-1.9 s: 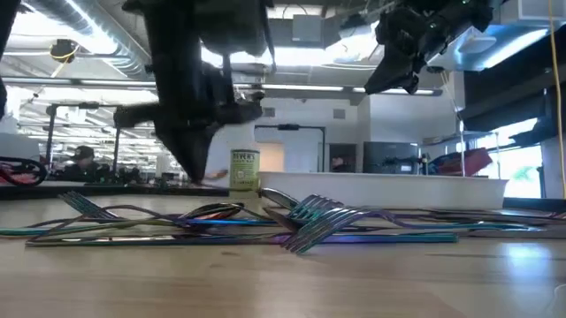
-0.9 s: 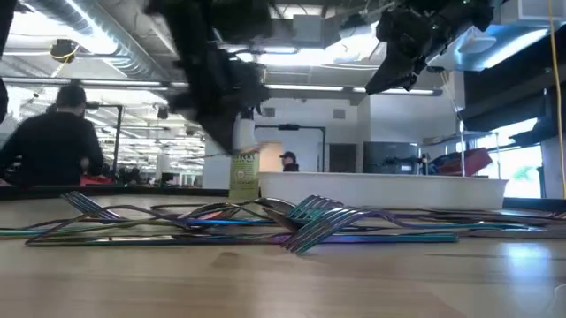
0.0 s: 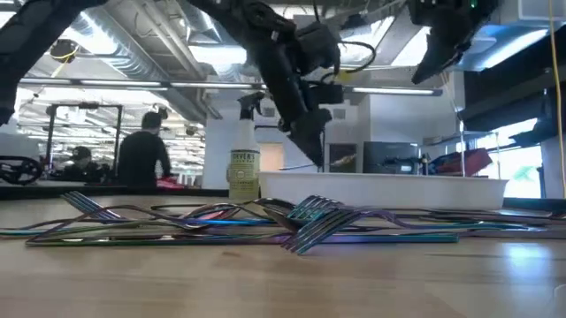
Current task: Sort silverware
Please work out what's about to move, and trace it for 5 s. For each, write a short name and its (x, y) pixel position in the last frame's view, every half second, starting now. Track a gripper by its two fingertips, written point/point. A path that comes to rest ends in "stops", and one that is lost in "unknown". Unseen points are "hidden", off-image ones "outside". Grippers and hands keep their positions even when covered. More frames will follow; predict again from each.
slim iridescent utensil: (506, 216) (506, 216) (506, 216) (506, 216) (506, 215) (507, 210) (508, 205) (508, 207) (511, 214) stops
left gripper: (319, 167)/(322, 165) (320, 182)/(324, 180) (331, 166)/(321, 163) (334, 150)/(320, 148) (319, 164)/(308, 161) (306, 164)/(301, 159) (294, 163)/(294, 158) (290, 163)/(292, 157) stops
right gripper: (412, 80)/(416, 84) (407, 101)/(410, 104) (433, 113)/(437, 118) (479, 124)/(488, 133) (515, 150)/(530, 162) (527, 177)/(541, 191) (539, 205)/(553, 219) (545, 210)/(558, 223) (556, 202)/(564, 212) (559, 194)/(564, 202) (558, 201)/(564, 209)

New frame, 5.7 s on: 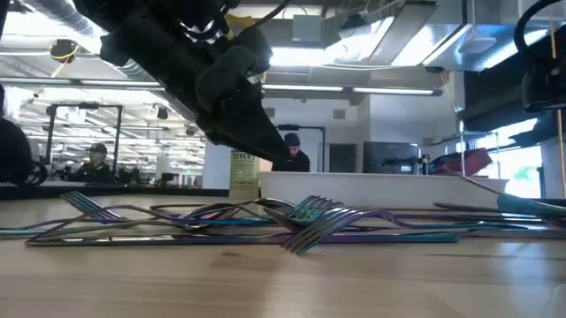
slim iridescent utensil: (511, 211) (506, 180) (501, 141) (434, 143) (368, 144) (342, 168) hidden hidden hidden hidden hidden
large iridescent spoon: (228, 206) (228, 206) (228, 206) (228, 206) (228, 206) (228, 206) (228, 206) (230, 206) (240, 206) stops
left gripper: (288, 163)/(291, 156) (288, 163)/(291, 156) (288, 163)/(291, 156) (287, 165)/(290, 159) (287, 168)/(289, 162) (287, 156)/(290, 150) (285, 132)/(288, 125) (222, 195)/(230, 185) (239, 201)/(246, 186) (241, 182)/(250, 171) (244, 190)/(254, 180)
right gripper: (557, 211)/(564, 219) (537, 179)/(543, 185) (511, 138)/(516, 143) (434, 138)/(439, 142) (357, 139)/(362, 141) (335, 172)/(341, 174) (326, 180)/(335, 182) (312, 113)/(328, 108) (324, 99)/(341, 107) (331, 111)/(349, 118) (322, 108)/(341, 113)

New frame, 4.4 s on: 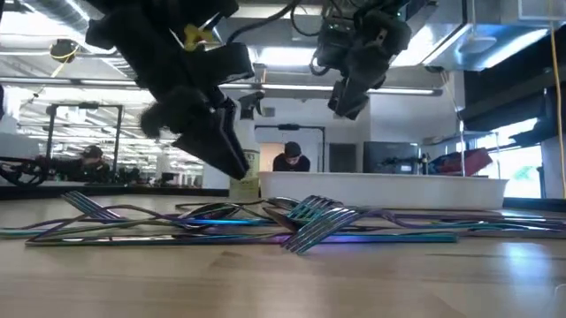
large iridescent spoon: (243, 205) (243, 205) (243, 205) (243, 205) (246, 193) (247, 144) (251, 89) (263, 75) (265, 70) (275, 76) (299, 93)
left gripper: (241, 180)/(249, 169) (244, 188)/(253, 178) (246, 198)/(257, 190) (249, 210)/(258, 204) (252, 200)/(257, 195) (252, 152)/(257, 145) (264, 97)/(270, 86) (277, 80)/(282, 73) (279, 75)/(284, 69) (280, 72)/(285, 61) (282, 68)/(287, 44)
right gripper: (333, 111)/(350, 119) (324, 108)/(342, 114) (317, 106)/(336, 110) (317, 106)/(336, 110) (322, 96)/(340, 99) (326, 64)/(342, 66) (318, 34)/(331, 38) (303, 43)/(315, 49) (291, 65)/(305, 73) (299, 71)/(310, 78) (319, 86)/(326, 91)

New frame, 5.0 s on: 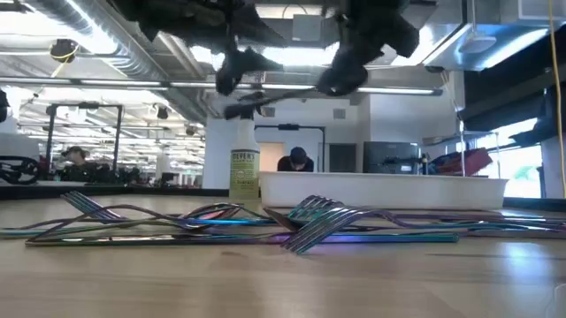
large iridescent spoon: (299, 93) (310, 110) (315, 125) (322, 151) hidden hidden hidden hidden hidden hidden hidden
left gripper: (282, 68)/(287, 44) (259, 45)/(265, 26) (248, 56)/(255, 42) (247, 58)/(254, 44) (246, 60)/(253, 46) (245, 61)/(253, 48) (245, 61)/(253, 48) (241, 67)/(249, 53) (241, 67)/(249, 53) (241, 67)/(249, 53) (240, 85)/(247, 73)
right gripper: (319, 86)/(326, 91) (328, 105)/(333, 110) (328, 125)/(334, 129) (335, 152)/(340, 155) (343, 173)/(348, 176) (344, 181)/(350, 183) (343, 183)/(349, 185) (343, 183)/(353, 185) (341, 191)/(351, 193) (341, 192)/(352, 193) (342, 161)/(351, 162)

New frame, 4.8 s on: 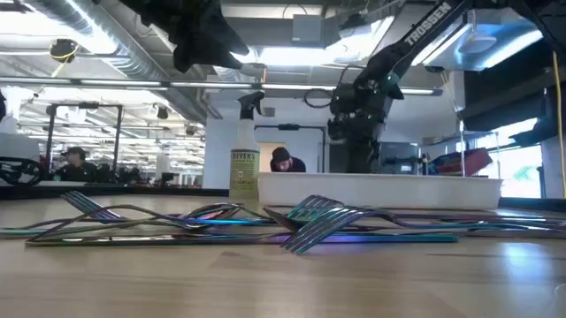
teal iridescent fork: (356, 217) (356, 217) (356, 217) (356, 217) (356, 217) (356, 167) (356, 107) (353, 48) (348, 4) (341, 5) (336, 6)
left gripper: (241, 67)/(249, 53) (237, 117)/(243, 108) (235, 156)/(240, 150) (225, 160)/(231, 155) (223, 160)/(229, 155) (239, 141)/(245, 135) (258, 118)/(263, 111) (288, 77)/(293, 63) (317, 40)/(323, 18) (325, 43)/(329, 23) (330, 46)/(333, 26)
right gripper: (347, 184)/(356, 185) (332, 118)/(340, 120) (323, 110)/(340, 110) (325, 174)/(349, 178) (335, 213)/(348, 216) (336, 166)/(345, 168) (335, 103)/(342, 106) (341, 44)/(347, 48) (346, 1)/(352, 5) (339, 1)/(344, 6) (332, 2)/(338, 6)

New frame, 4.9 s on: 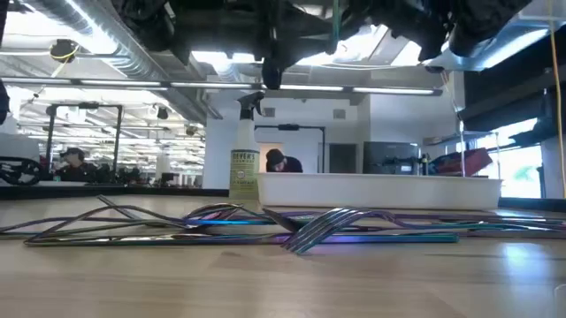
teal iridescent fork: (336, 5) (335, 7) (333, 9) (330, 14) (327, 17) (327, 15) (327, 14) (325, 22) (322, 44) (341, 100) (328, 128)
left gripper: (331, 46)/(333, 26) (329, 48)/(333, 25) (328, 49)/(333, 23) (329, 49)/(334, 24) (330, 48)/(334, 27) (332, 40)/(333, 34) (332, 40)/(333, 35) (328, 48)/(330, 43) (321, 73)/(323, 69) (322, 120)/(325, 117) (307, 143)/(310, 140)
right gripper: (333, 2)/(339, 6) (331, 2)/(337, 7) (330, 3)/(336, 7) (327, 4)/(333, 8) (325, 4)/(331, 8) (325, 3)/(331, 7) (326, 3)/(330, 11) (335, 10)/(334, 22) (362, 34)/(354, 47) (382, 72)/(381, 77) (391, 71)/(390, 76)

